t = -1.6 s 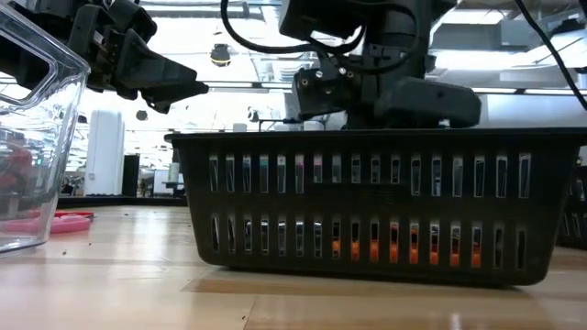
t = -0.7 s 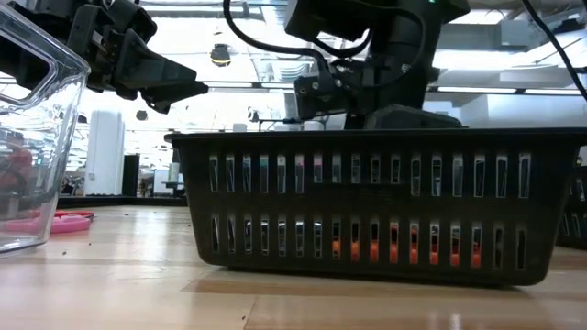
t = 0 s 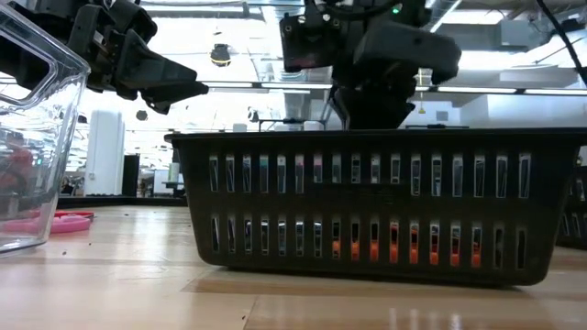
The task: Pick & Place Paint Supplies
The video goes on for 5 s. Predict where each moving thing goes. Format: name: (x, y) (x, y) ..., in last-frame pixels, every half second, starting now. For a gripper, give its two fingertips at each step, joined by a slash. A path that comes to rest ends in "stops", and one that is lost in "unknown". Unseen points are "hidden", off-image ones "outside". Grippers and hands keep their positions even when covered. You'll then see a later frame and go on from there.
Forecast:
robot's right gripper: (348, 181)/(348, 181) (346, 227)/(343, 223) (354, 242)/(354, 241) (345, 207)/(345, 207) (351, 142)/(351, 142) (407, 214)/(397, 207) (409, 243)/(400, 239) (402, 241)/(401, 241) (393, 206)/(393, 205) (379, 163)/(379, 163) (360, 42)/(360, 42)

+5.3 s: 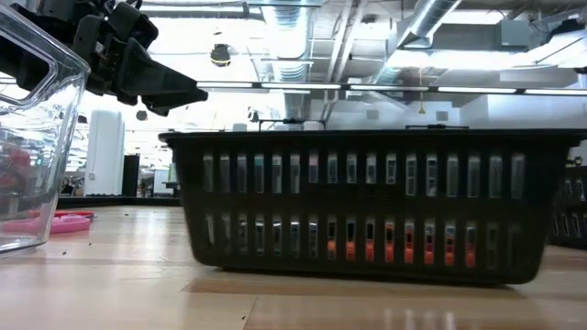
large fluffy brush: (435, 178) (438, 173) (441, 169) stops
robot's left gripper: (206, 94)/(197, 85) (205, 96)/(197, 86) (204, 95)/(195, 85) (204, 98)/(194, 88) (209, 76)/(199, 66) (208, 78)/(199, 69) (208, 81)/(199, 72) (208, 81)/(199, 72) (208, 83)/(198, 73) (206, 89)/(197, 80) (206, 89)/(197, 80)
robot's right gripper: outside (369, 3)/(369, 3) (359, 145)/(355, 144) (381, 221)/(370, 219) (382, 243)/(372, 237) (366, 230)/(361, 222) (434, 225)/(417, 220) (475, 248)/(450, 241) (440, 253)/(432, 251) (406, 244)/(406, 244) (347, 180)/(347, 180)

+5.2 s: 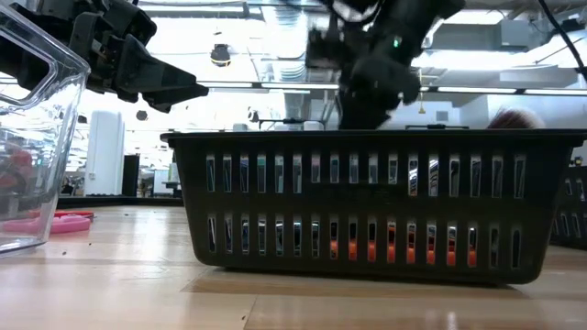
thin black paintbrush: hidden (273, 60) (349, 74) (324, 118) hidden hidden hidden hidden hidden hidden hidden
red scissors: (64, 215) (64, 215) (64, 215) (64, 215) (64, 215) (64, 215) (64, 215) (64, 215) (64, 215) (70, 215) (101, 215)
pink scissors: (50, 225) (50, 225) (50, 225) (50, 225) (50, 225) (50, 225) (50, 225) (50, 225) (50, 225) (60, 224) (113, 224)
robot's left gripper: (206, 89)/(197, 80) (205, 88)/(195, 79) (206, 86)/(195, 77) (206, 85)/(196, 76) (206, 85)/(196, 76) (192, 118)/(182, 105) (166, 126)/(155, 116) (114, 169)/(111, 162) (83, 208)/(75, 211) (87, 218)/(83, 220) (108, 207)/(108, 207)
robot's right gripper: (331, 161)/(331, 161) (300, 91)/(300, 91) (367, 95)/(367, 95) (386, 153)/(385, 153) (351, 86)/(333, 117) outside/(263, 4) (377, 44)/(366, 55) (392, 67)/(382, 76) (392, 71)/(382, 79) stops

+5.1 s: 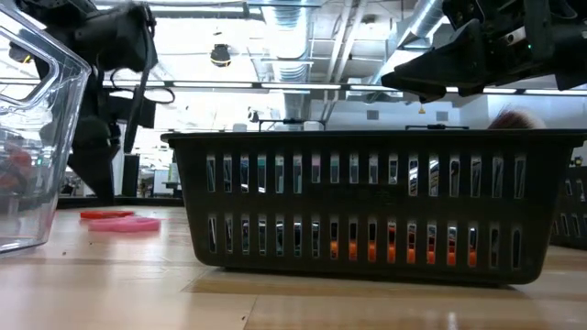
red scissors: (107, 214) (126, 214) (128, 214) (129, 214) (136, 215) (143, 215) stops
pink scissors: (124, 224) (112, 223) (112, 223) (112, 223) (111, 223) (120, 224) (127, 225) (123, 225) (149, 226) (165, 225) (167, 223)
robot's left gripper: (114, 200)/(114, 200) (117, 180)/(117, 180) (148, 179)/(150, 174) (139, 211)/(147, 210) (147, 221)/(147, 221) (171, 190)/(171, 190) (157, 173)/(154, 173) (142, 213)/(117, 219) (122, 225)/(117, 226) (144, 206)/(144, 206) (157, 186)/(157, 186)
robot's right gripper: (393, 73)/(382, 81) (392, 73)/(382, 81) (392, 74)/(382, 81) (395, 86)/(385, 92) (395, 99)/(385, 102) (394, 97)/(385, 101) (393, 97)/(384, 101) (394, 101)/(385, 105) stops

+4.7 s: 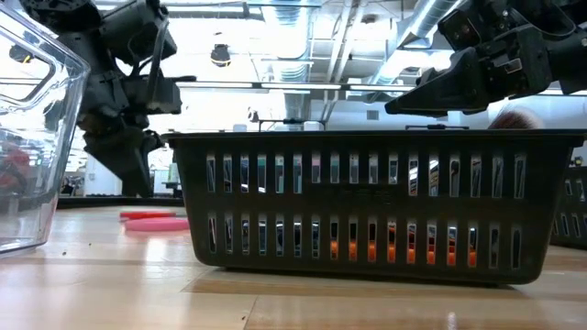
red scissors: (148, 215) (144, 215) (144, 217) (148, 217) (169, 206) (171, 214) (172, 214) (172, 214) (178, 214) stops
robot's left gripper: (149, 194)/(149, 194) (157, 187)/(157, 187) (139, 222)/(129, 223) (138, 228)/(137, 228) (164, 193)/(164, 193) (168, 194)/(167, 194) (169, 212)/(165, 213) (166, 229)/(165, 229) (181, 213)/(181, 213) (195, 206)/(195, 206) (196, 201)/(196, 201)

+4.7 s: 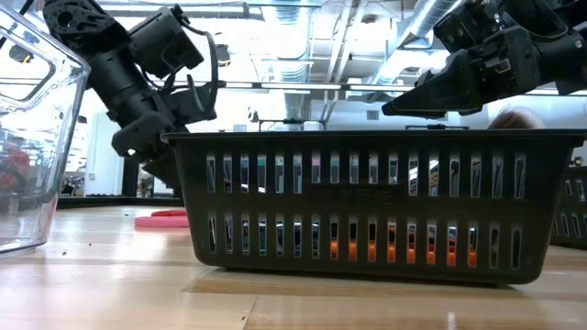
red scissors: (182, 214) (182, 214) (182, 213) (182, 212) (188, 206) (214, 184) (243, 150) (274, 70) (270, 11) (261, 0) (256, 0)
robot's left gripper: (205, 199)/(205, 199) (184, 192)/(184, 192) (165, 214)/(166, 216) (162, 223)/(162, 223) (186, 204)/(186, 204) (221, 182)/(221, 182) (253, 145)/(253, 145) (271, 89)/(271, 89) (272, 46)/(272, 46) (270, 33)/(270, 32) (271, 31)/(271, 31)
robot's right gripper: (391, 105)/(383, 110) (391, 106)/(383, 111) (391, 108)/(384, 112) (393, 112)/(385, 115) (392, 111)/(384, 115) (366, 94)/(361, 102) (337, 91)/(329, 112) (335, 80)/(326, 98) outside/(309, 16) outside outside

